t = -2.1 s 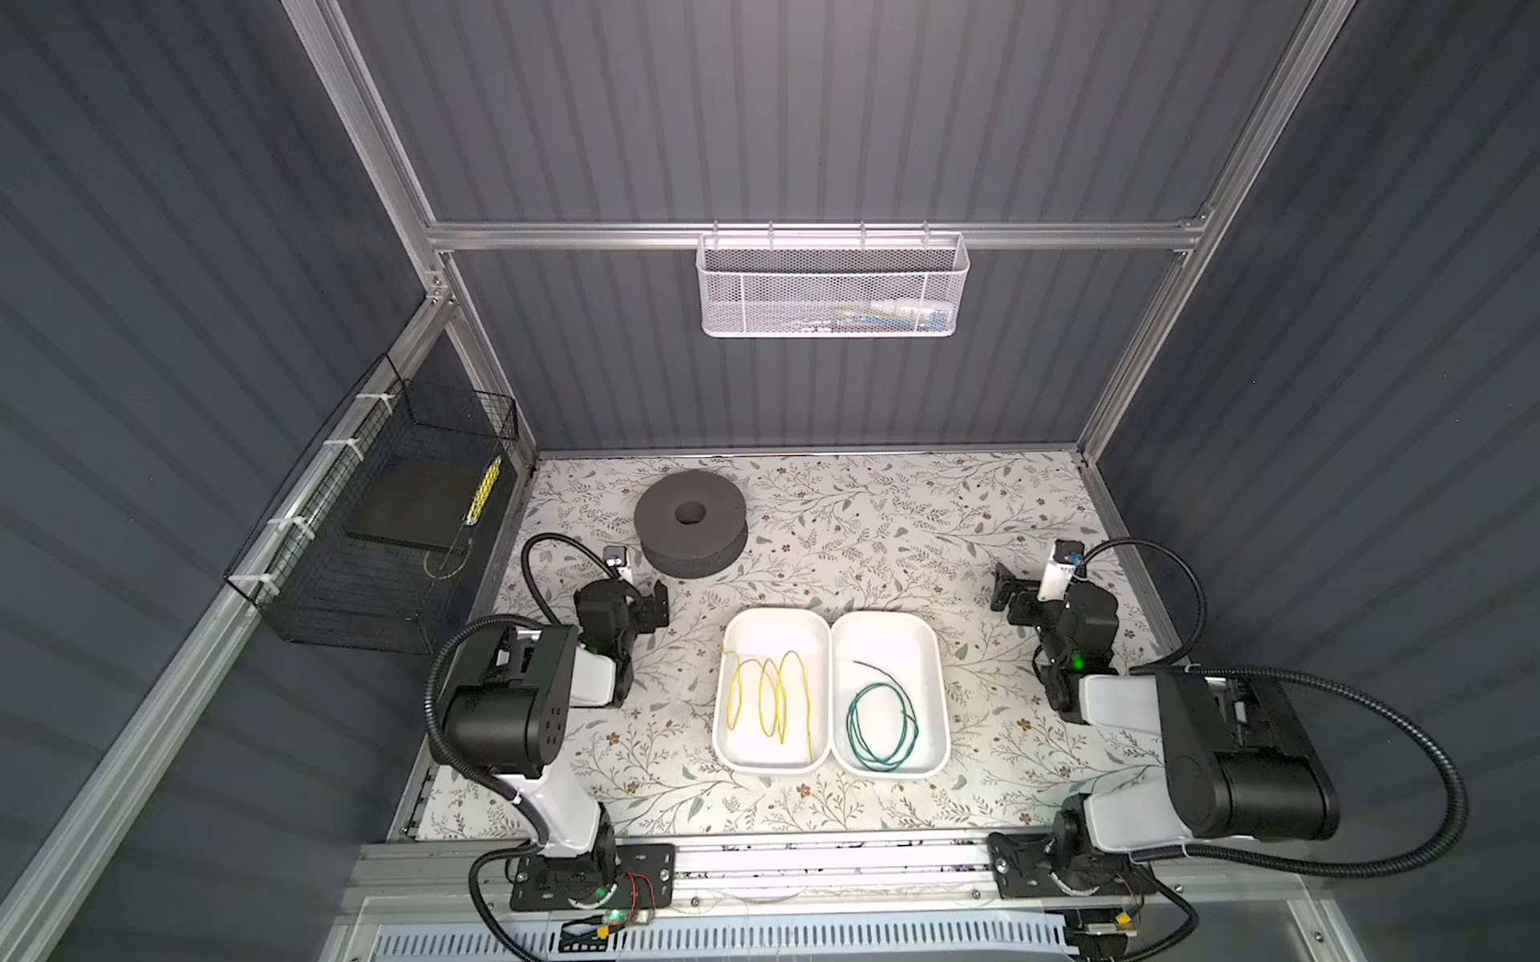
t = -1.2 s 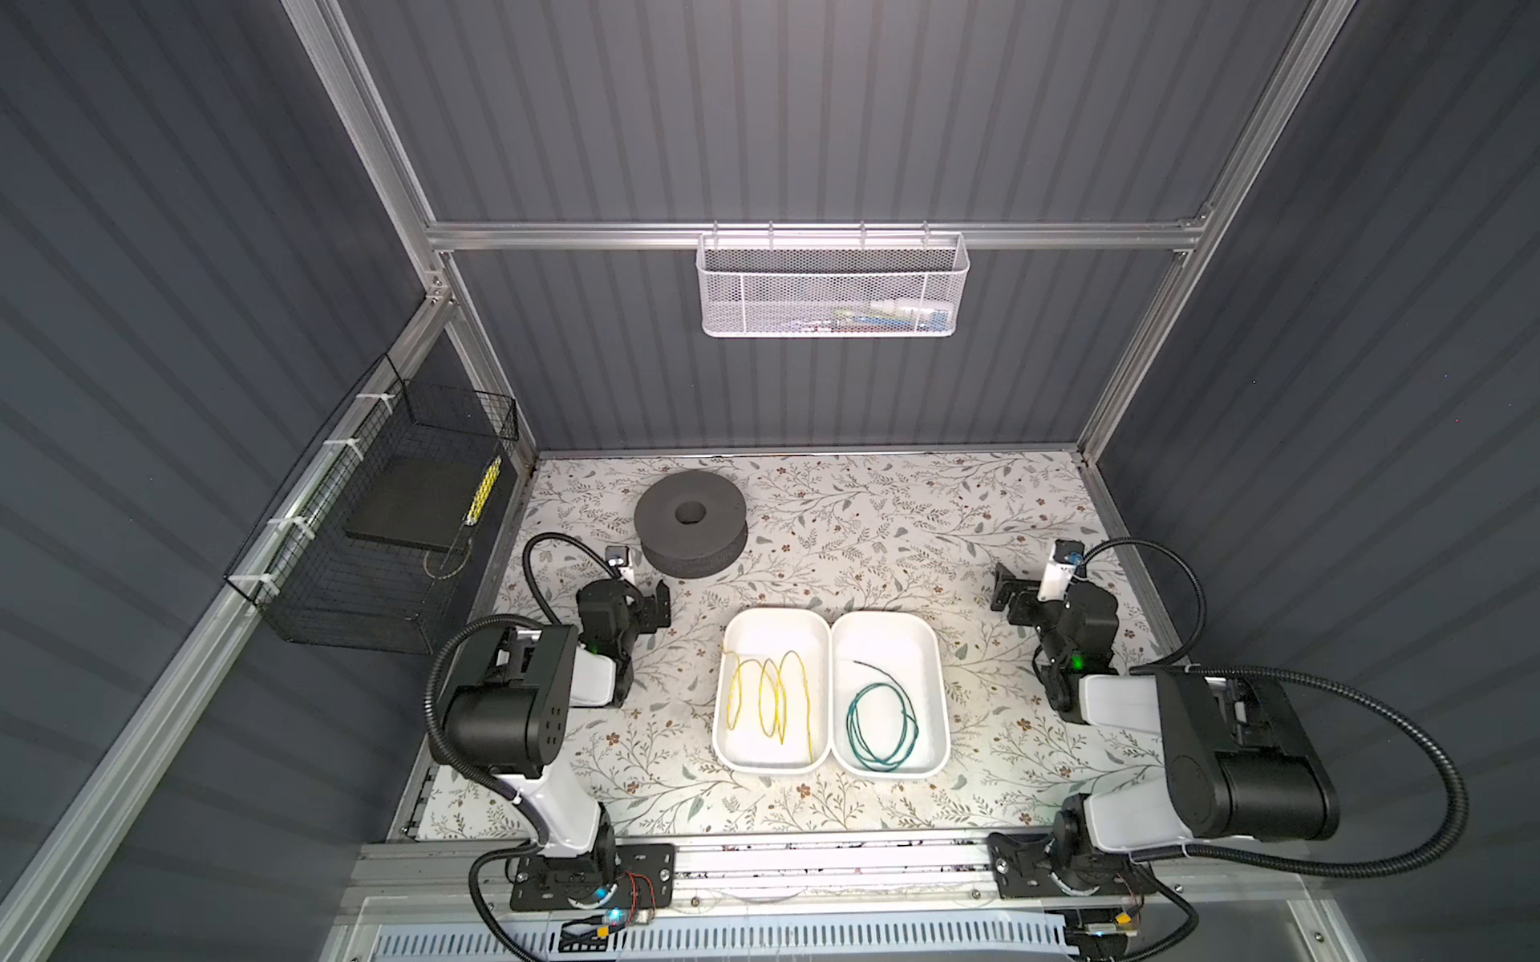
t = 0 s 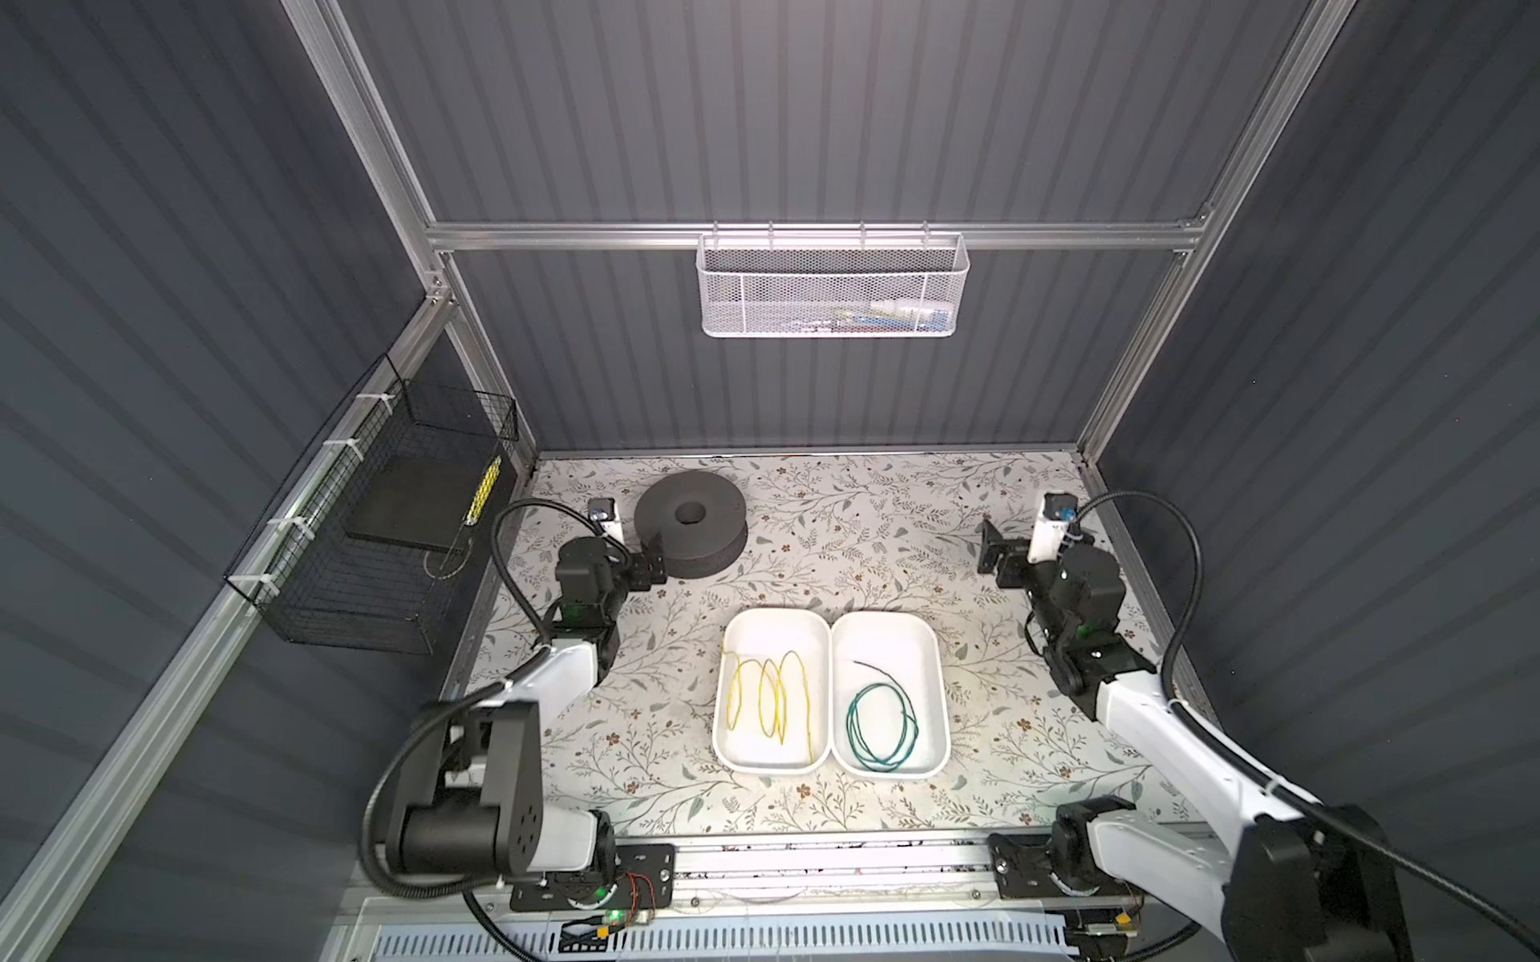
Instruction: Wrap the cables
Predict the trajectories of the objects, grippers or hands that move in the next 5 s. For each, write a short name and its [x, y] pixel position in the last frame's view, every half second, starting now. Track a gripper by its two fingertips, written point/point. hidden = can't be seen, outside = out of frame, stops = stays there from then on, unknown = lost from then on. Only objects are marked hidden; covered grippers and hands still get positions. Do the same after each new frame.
white plastic tray: [772, 690] [772, 690] [772, 690] [772, 690] [772, 690] [772, 690] [772, 690] [772, 690] [777, 685] [790, 659] [805, 593]
white plastic tray: [888, 693] [888, 693] [888, 693] [888, 693] [888, 693] [888, 693] [888, 693] [888, 693] [892, 688] [903, 659] [908, 586]
yellow cable: [770, 700] [770, 700] [770, 700] [770, 700] [770, 700] [770, 700] [770, 700] [770, 700] [773, 696] [785, 670] [801, 599]
green cable: [881, 721] [881, 721] [881, 721] [881, 721] [881, 721] [881, 721] [881, 721] [881, 721] [884, 716] [893, 687] [901, 609]
robot's left gripper: [601, 537]/[660, 536] [553, 564]/[609, 531] [598, 657]/[647, 619] [629, 688]/[671, 648] [629, 696]/[671, 656] [629, 701]/[671, 660] [630, 701]/[672, 660] [630, 701]/[671, 660] [630, 704]/[671, 662] [629, 701]/[671, 658] [627, 692]/[670, 650]
robot's right gripper: [988, 519]/[1053, 518] [989, 519]/[1034, 539] [948, 576]/[981, 589] [854, 646]/[877, 650] [804, 675]/[826, 677] [805, 698]/[828, 701] [811, 711]/[830, 714] [817, 710]/[826, 711] [820, 709]/[824, 710] [836, 680]/[839, 680] [852, 595]/[856, 595]

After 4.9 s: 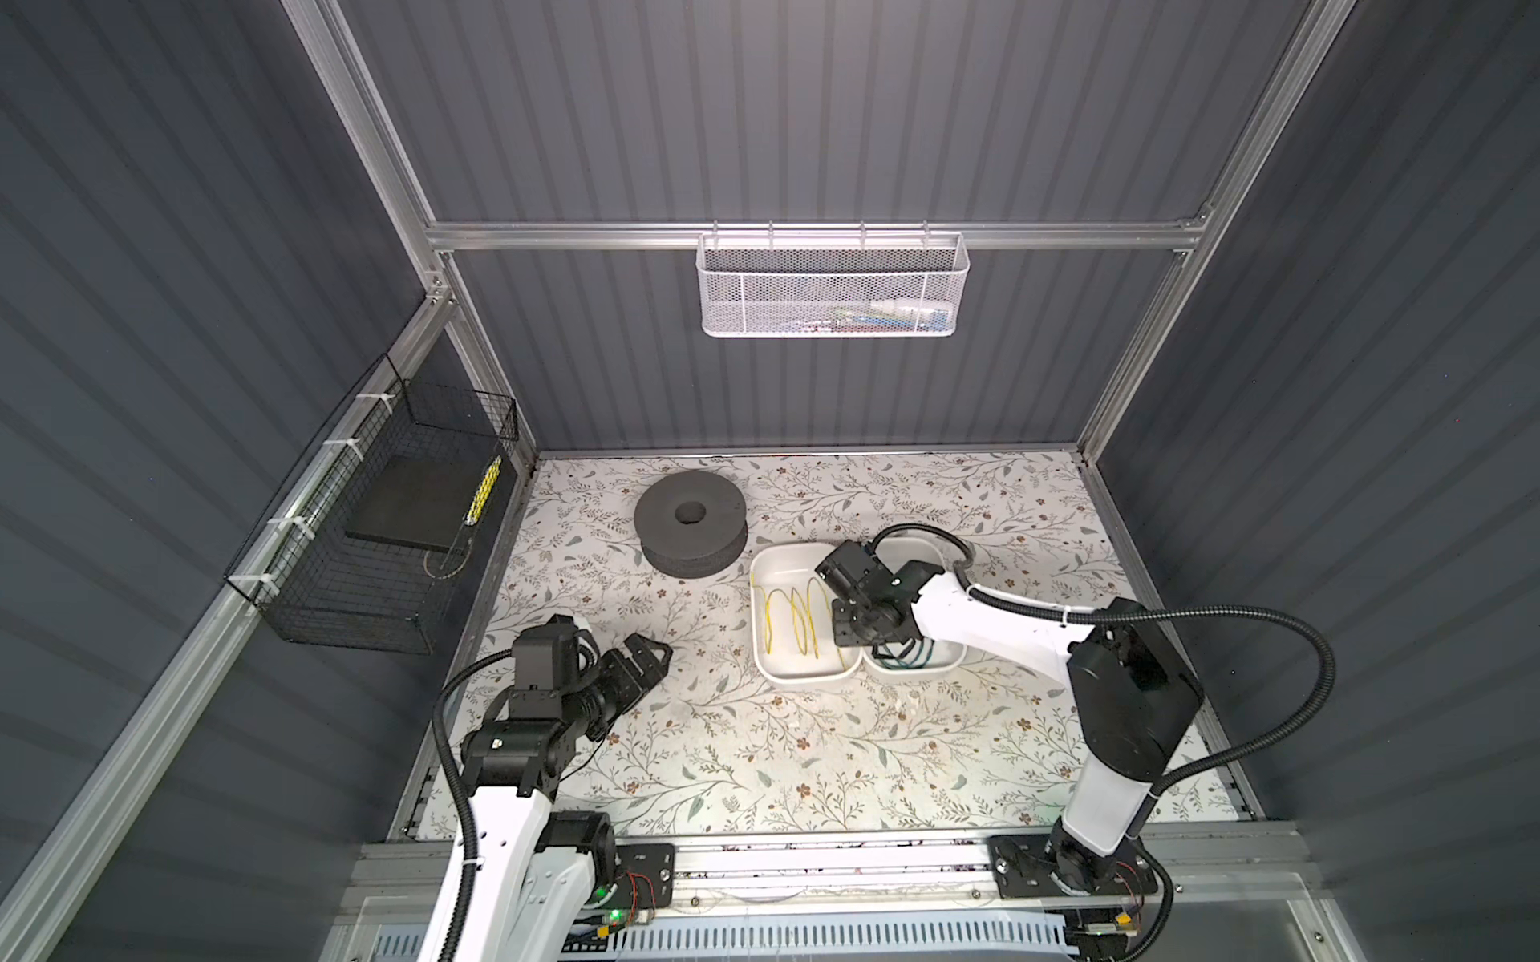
white plastic tray: [804, 613] [808, 536] [812, 512] stops
white plastic tray: [910, 606] [902, 532] [904, 511] stops
yellow cable: [799, 620] [806, 539] [808, 516] stops
green cable: [902, 630] [898, 551] [899, 530] stops
robot's left gripper: [628, 694]/[670, 651] [626, 693]/[669, 650] [624, 693]/[668, 650] [627, 686]/[670, 644] [618, 668]/[663, 626] [631, 633]/[664, 591] [663, 587]/[684, 560] [653, 566]/[663, 546] [647, 560]/[649, 544] [649, 544]/[650, 531] [663, 535]/[664, 528]
robot's right gripper: [850, 621]/[854, 621] [852, 542]/[855, 542] [856, 515]/[859, 515] [854, 510]/[863, 511] [859, 469]/[877, 471] [901, 572]/[921, 576] [927, 592]/[947, 596] stops

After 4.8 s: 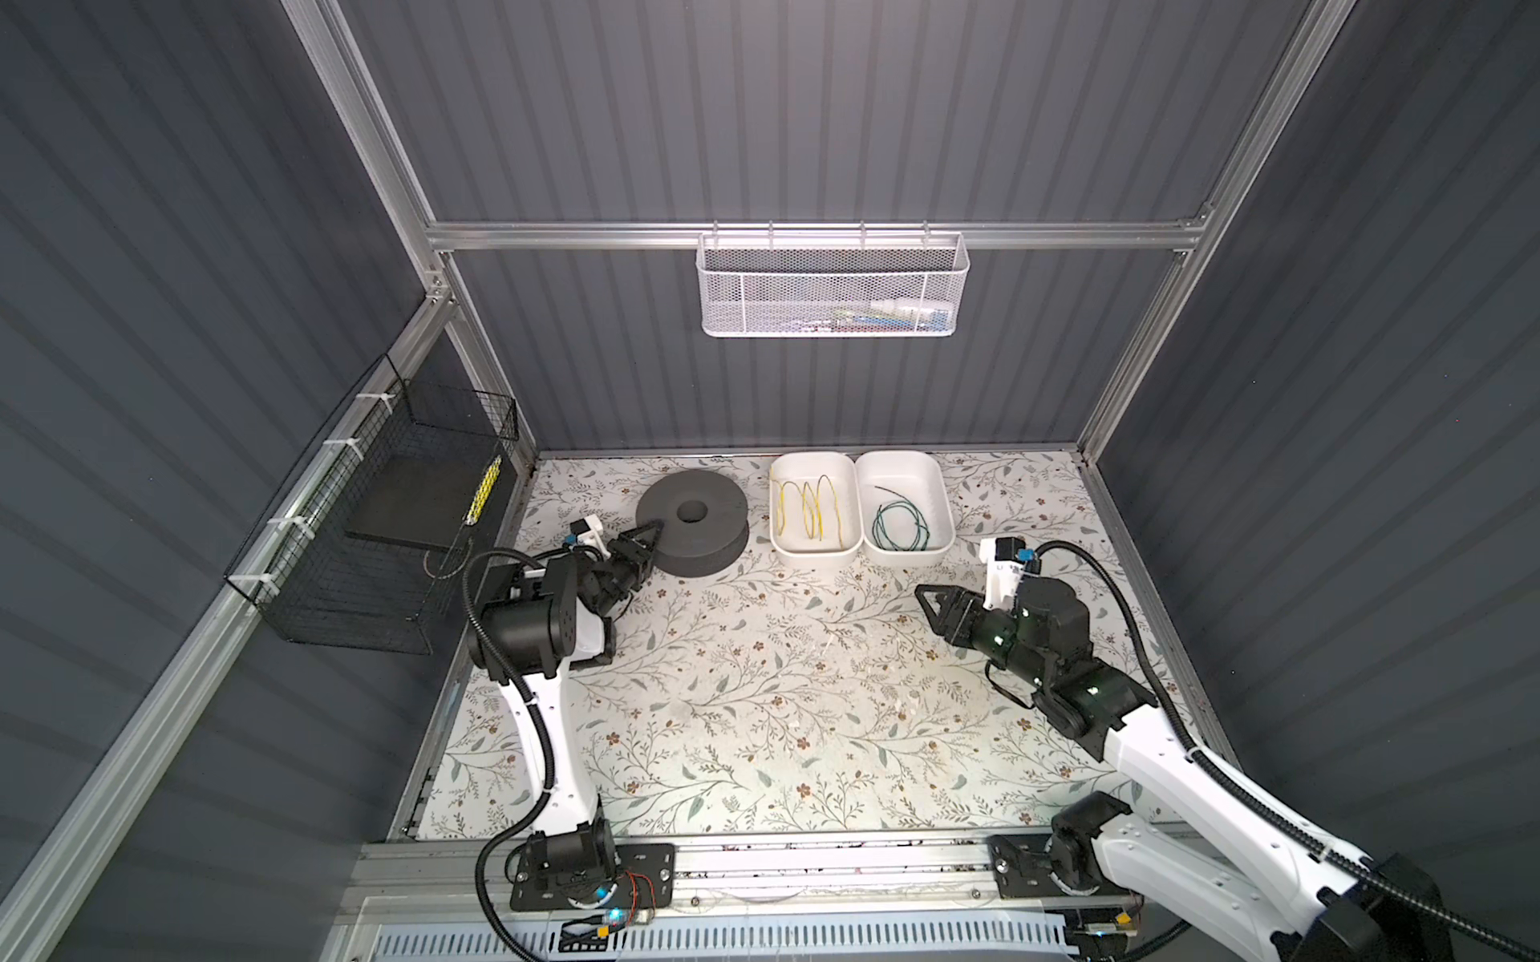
dark grey spool: [691, 522] [691, 516] [709, 512] [766, 577] [826, 649] [843, 661] stops
robot's left gripper: [660, 533]/[661, 522] [664, 524]/[664, 523] [652, 505]/[653, 504] [757, 599]/[758, 598] [788, 653]/[789, 652] [809, 673]/[813, 670] [794, 675]/[812, 661] [716, 629]/[760, 611] [677, 656]/[737, 634] [651, 678]/[698, 654] [648, 680]/[698, 655]
robot's right gripper: [918, 586]/[937, 590] [922, 589]/[941, 593] [934, 579]/[953, 583] [946, 569]/[966, 572] [945, 570]/[964, 576] [941, 571]/[961, 577] [938, 570]/[959, 577] [917, 540]/[931, 542] [835, 514]/[849, 513] [815, 503]/[827, 503] [819, 508]/[819, 508]

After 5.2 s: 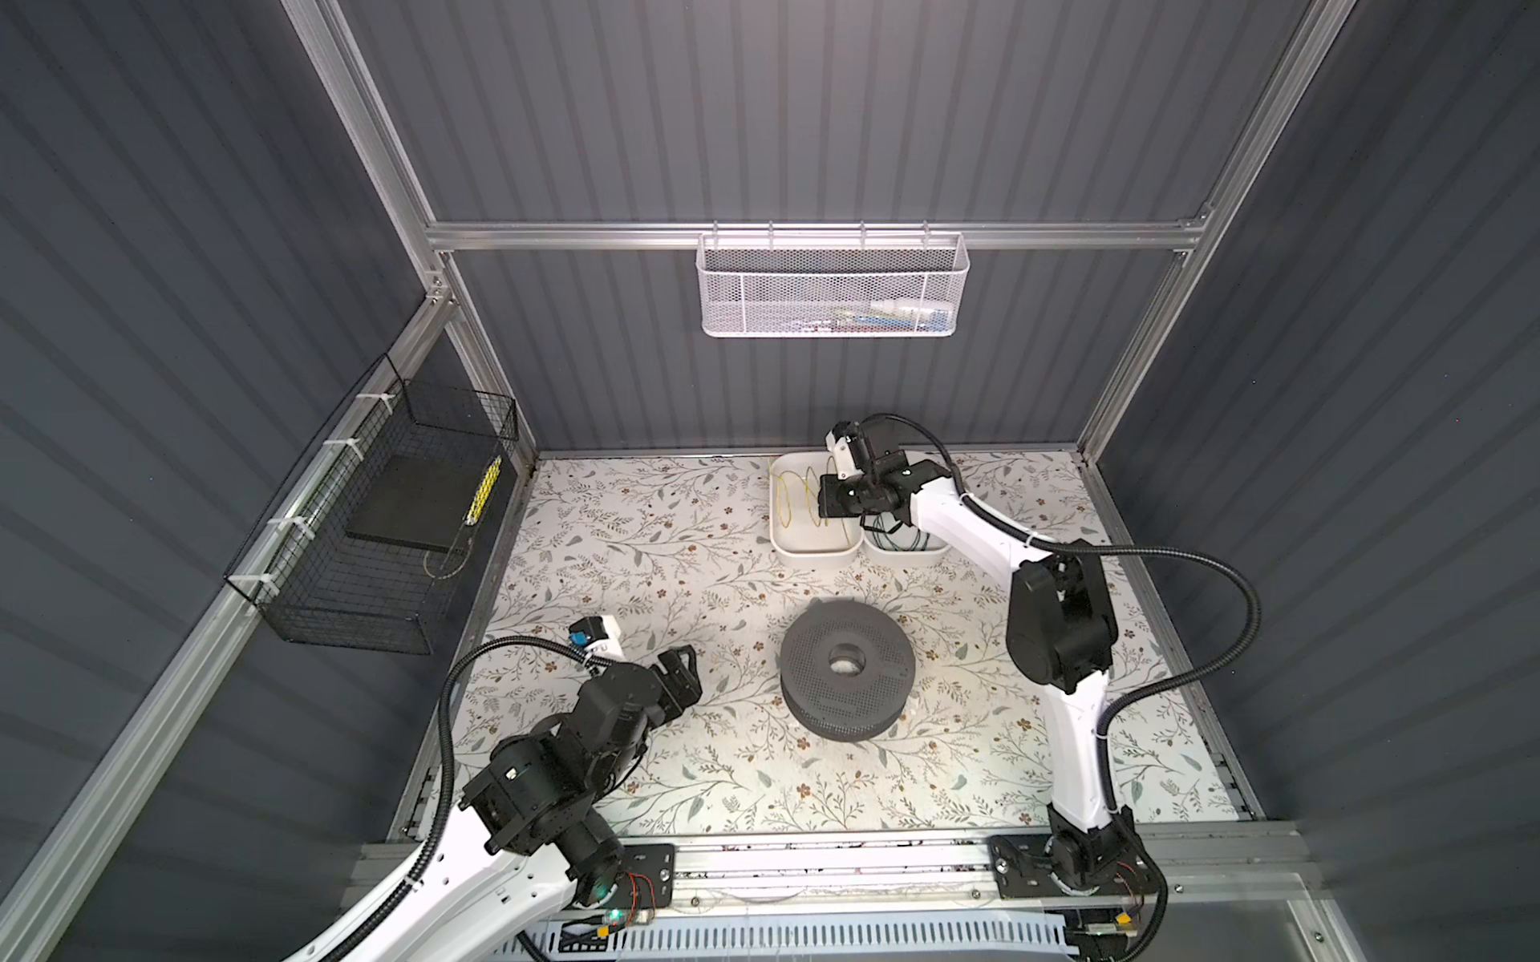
yellow cable: [811, 495] [822, 466] [865, 536] [911, 593] [919, 621] [913, 640] [923, 645] [901, 619] [882, 591] stops
robot's left gripper: [643, 677]/[694, 652] [640, 657]/[700, 636] [714, 602]/[757, 599] [784, 575]/[819, 584] [830, 566]/[866, 579] [859, 563]/[886, 574] [889, 568]/[891, 569] [862, 542]/[863, 542] stops
robot's right gripper: [820, 494]/[820, 494] [831, 475]/[831, 475] [883, 558]/[883, 557] [935, 609]/[935, 609] [944, 639]/[944, 640] [935, 654]/[935, 654] [948, 662]/[948, 662] [942, 652]/[953, 656] [966, 613]/[979, 618] [941, 593]/[961, 599] [908, 580]/[927, 586]

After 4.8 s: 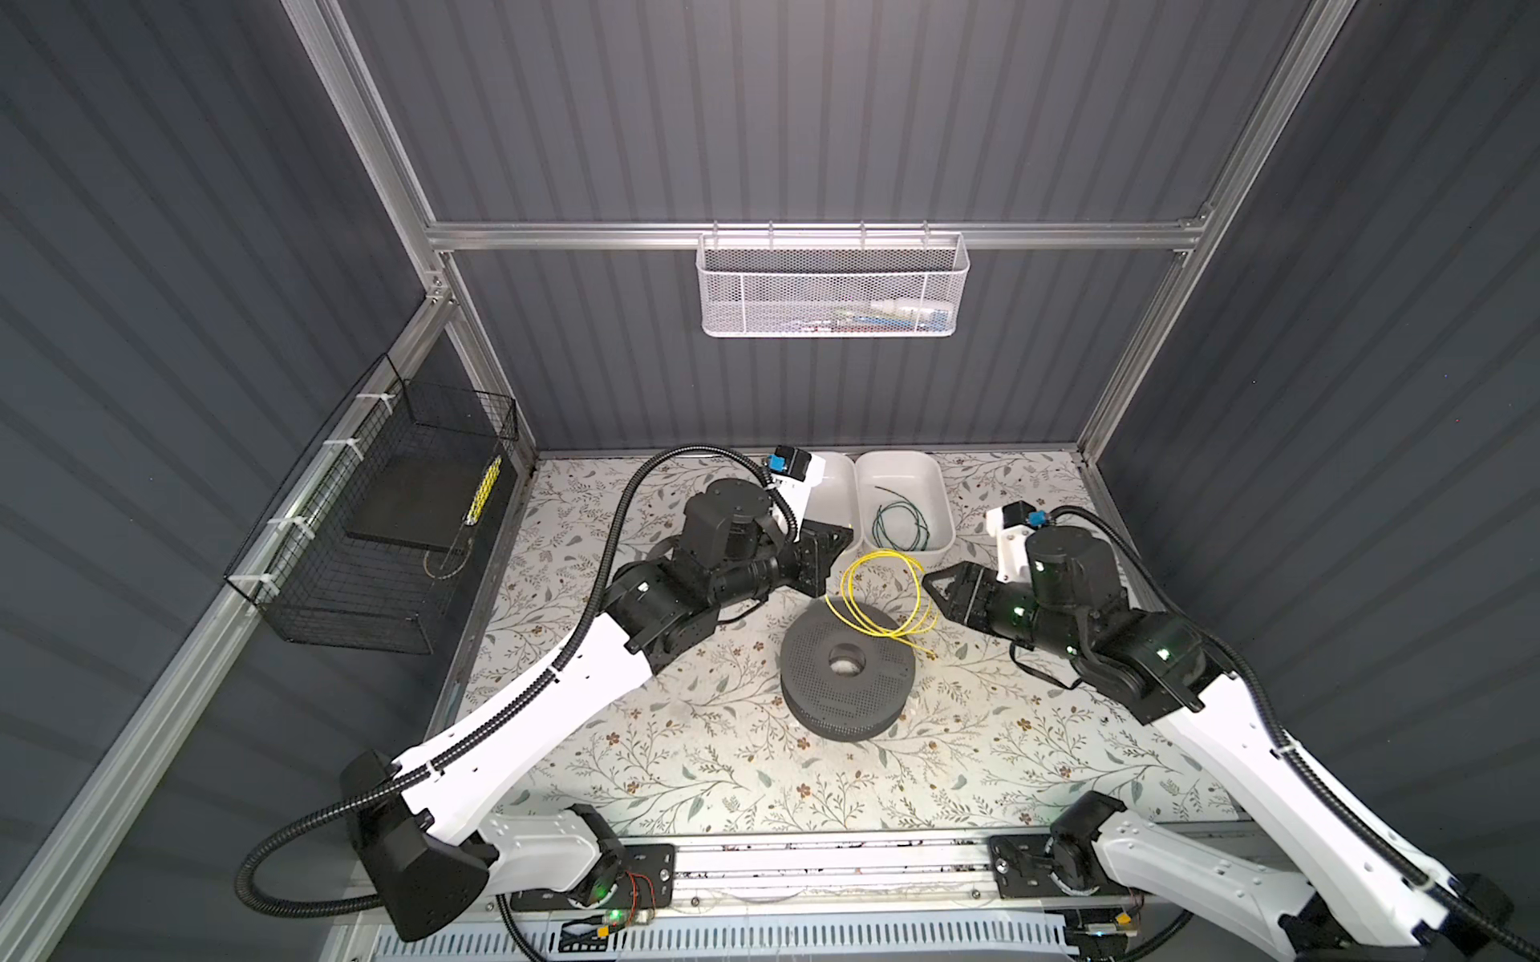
yellow cable: [881, 596] [876, 596] [908, 580] [914, 582] [912, 575] [911, 568] [922, 565] [941, 573] [926, 582] [926, 596] [924, 609]
robot's left gripper: [852, 536]/[853, 537] [851, 534]/[852, 535] [795, 517]/[796, 517] [668, 501]/[669, 501] [617, 506]/[618, 505] [604, 510]/[604, 509] [609, 523]/[626, 493] [688, 462]/[723, 450] [934, 559]/[970, 580] [962, 568]/[989, 589] [968, 595]/[986, 612]
robot's right gripper: [922, 577]/[943, 584] [916, 582]/[916, 582] [986, 570]/[987, 570] [1040, 590]/[1040, 590] [1049, 579]/[1049, 579] [1054, 576]/[1054, 577] [1060, 568]/[1060, 568] [1039, 551]/[1039, 551] [998, 562]/[998, 562] stops

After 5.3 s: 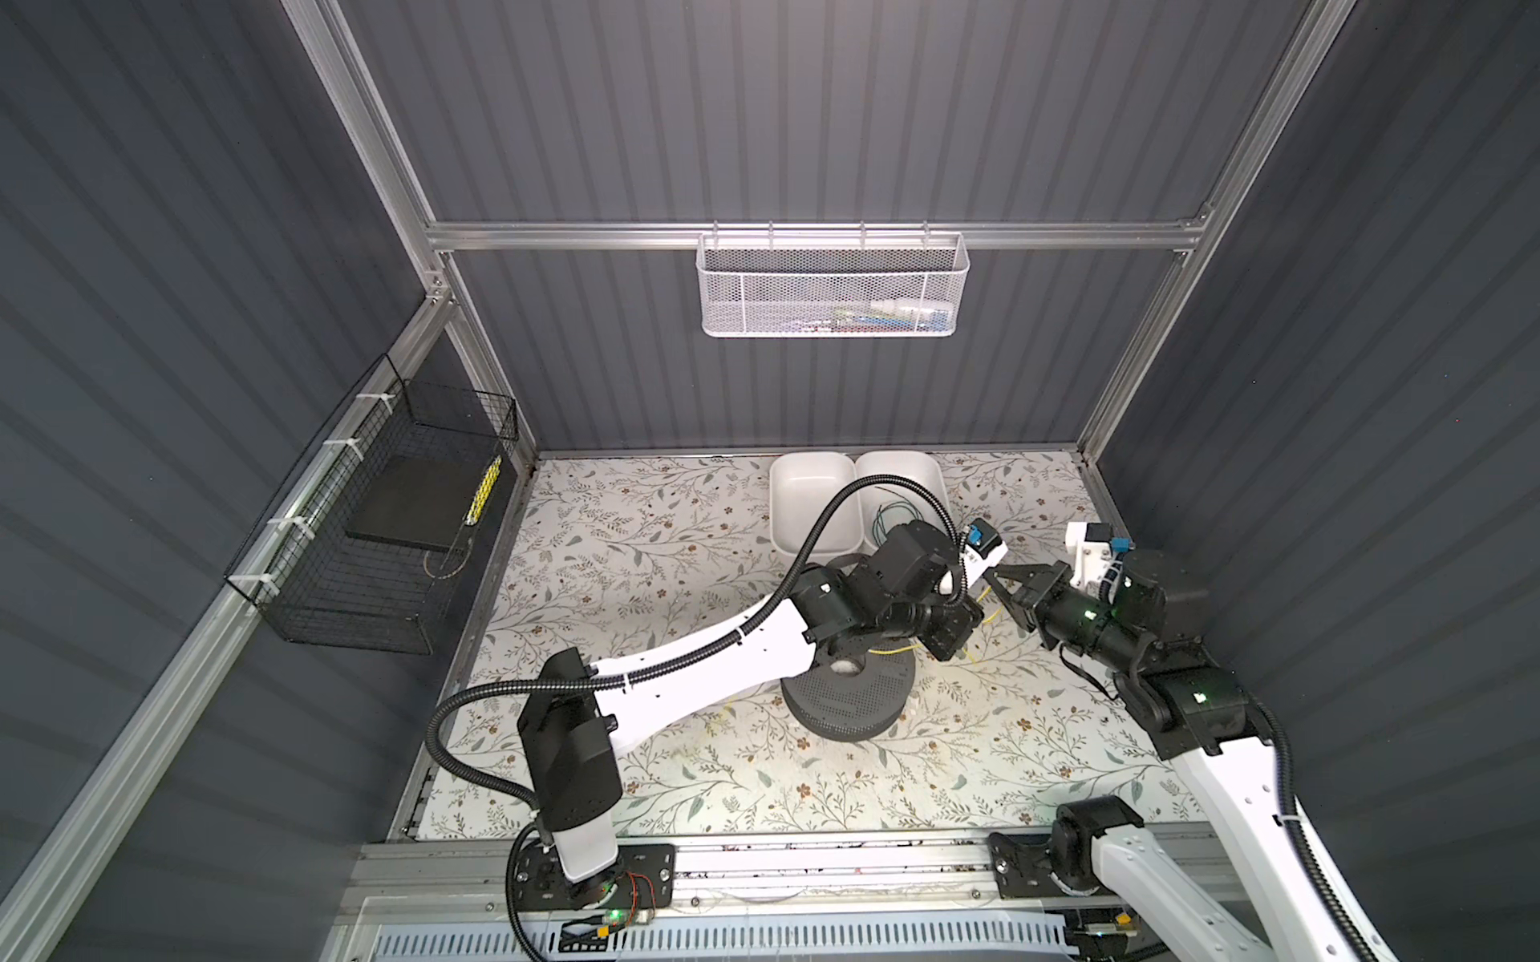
yellow cable: [919, 616] [914, 611] [888, 589] [890, 589] [894, 591] [893, 592] [915, 573] [944, 550] [972, 527] [1001, 524] [1008, 532]
robot's left gripper: [977, 609]/[979, 610] [960, 600]/[962, 602] [939, 566]/[941, 567] [942, 571]/[944, 573] [943, 573]/[945, 575] [941, 572]/[943, 573] [942, 574]/[944, 576] [936, 572]/[938, 573] [872, 623]/[874, 625] [841, 634]/[842, 636] [838, 633]/[839, 635]
robot's right gripper: [984, 569]/[984, 570] [1004, 541]/[1012, 556] [993, 550]/[1000, 568] [964, 551]/[968, 564] [974, 557]/[978, 567] [968, 567]/[973, 576] [959, 568]/[959, 568] [987, 544]/[987, 545] [1062, 490]/[1062, 490] [1107, 472]/[1107, 472] [1104, 480]/[1104, 480]

